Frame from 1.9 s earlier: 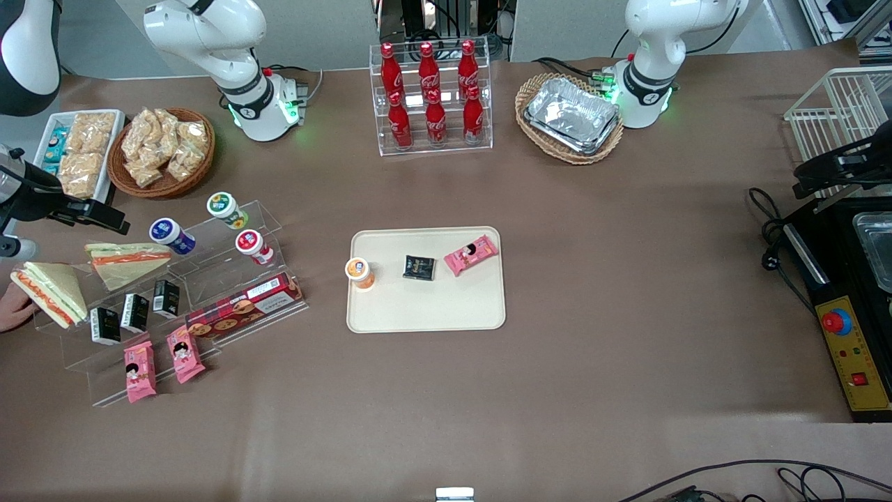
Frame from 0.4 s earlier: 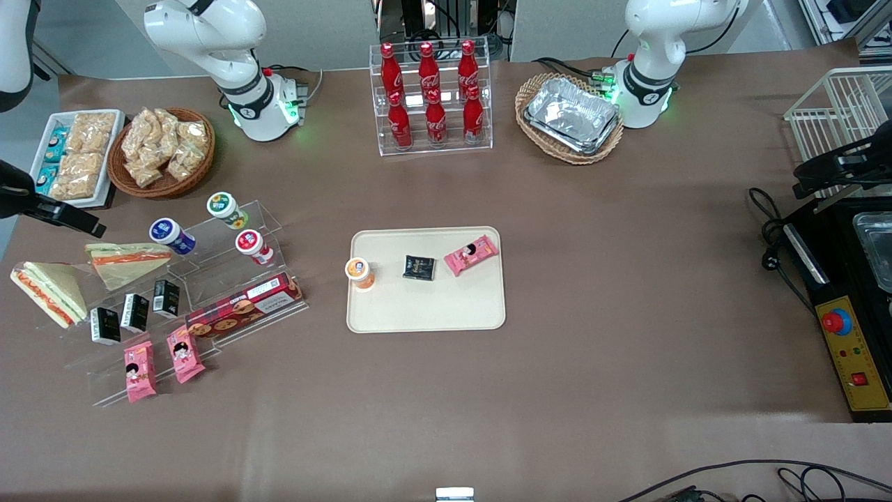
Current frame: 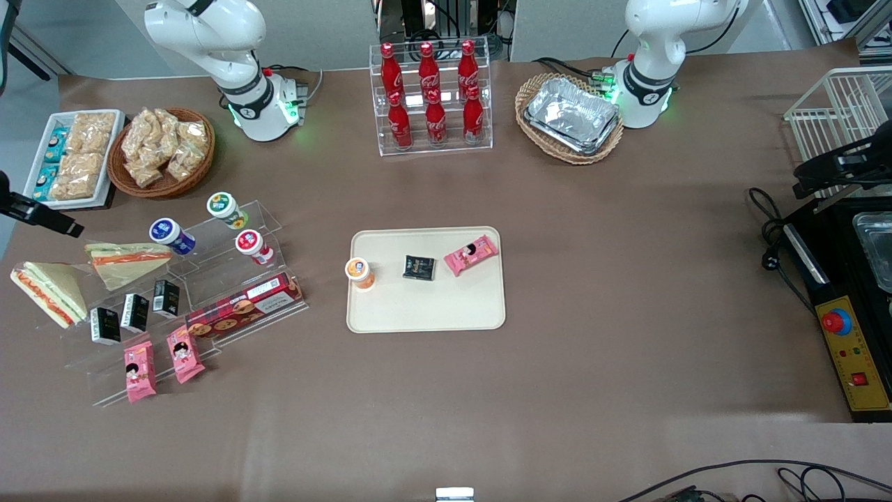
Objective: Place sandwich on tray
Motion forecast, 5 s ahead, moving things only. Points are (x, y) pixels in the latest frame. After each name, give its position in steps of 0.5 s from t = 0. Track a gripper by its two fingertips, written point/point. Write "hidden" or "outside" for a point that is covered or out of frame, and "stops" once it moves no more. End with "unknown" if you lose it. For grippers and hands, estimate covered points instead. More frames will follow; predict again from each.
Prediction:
wrapped triangular sandwich: (50, 293) (50, 293) (50, 293) (50, 293) (50, 293) (50, 293) (50, 293) (50, 293) (51, 293) (42, 293) (25, 293)
gripper: (39, 215)/(82, 232) outside/(39, 230) outside/(5, 224) outside/(17, 233) outside/(37, 236) (12, 252)/(55, 237) (9, 253)/(53, 237) (3, 262)/(48, 245) (14, 278)/(59, 261) (30, 283)/(65, 270) (35, 283)/(52, 277)

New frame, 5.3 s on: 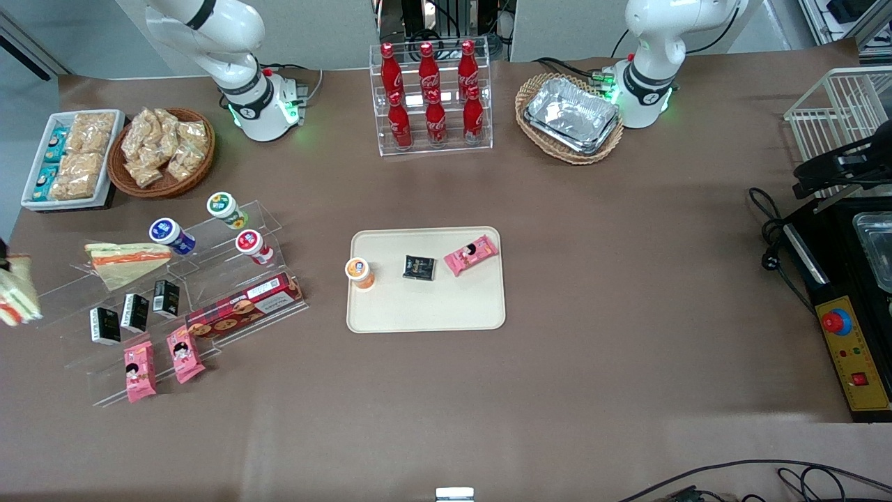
wrapped triangular sandwich: (13, 293) (73, 283) (133, 274) (195, 265) (284, 272) (356, 287) (400, 299) (418, 305) (422, 307) (418, 310) (414, 313)
gripper: outside/(10, 266) outside (76, 249)/(87, 247) (194, 241)/(203, 244) (290, 259)/(296, 266) (375, 276)/(378, 284) (420, 294)/(420, 302) (432, 301)/(432, 309) (433, 302)/(432, 310) (433, 306)/(433, 313) (426, 307)/(423, 327)

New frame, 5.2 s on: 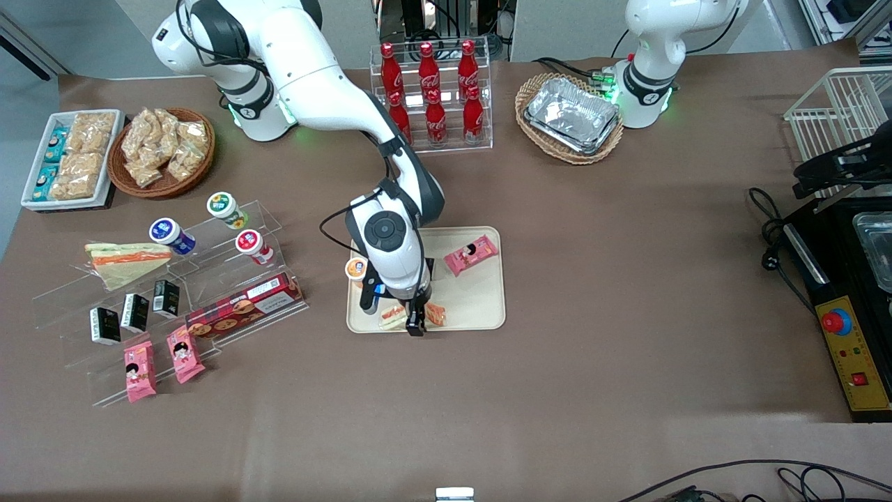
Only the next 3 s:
gripper: (427, 302)/(423, 331) (417, 290)/(411, 328) (371, 280)/(368, 323) (313, 280)/(331, 318) (197, 276)/(231, 300) (91, 272)/(139, 275) (52, 224)/(102, 225)

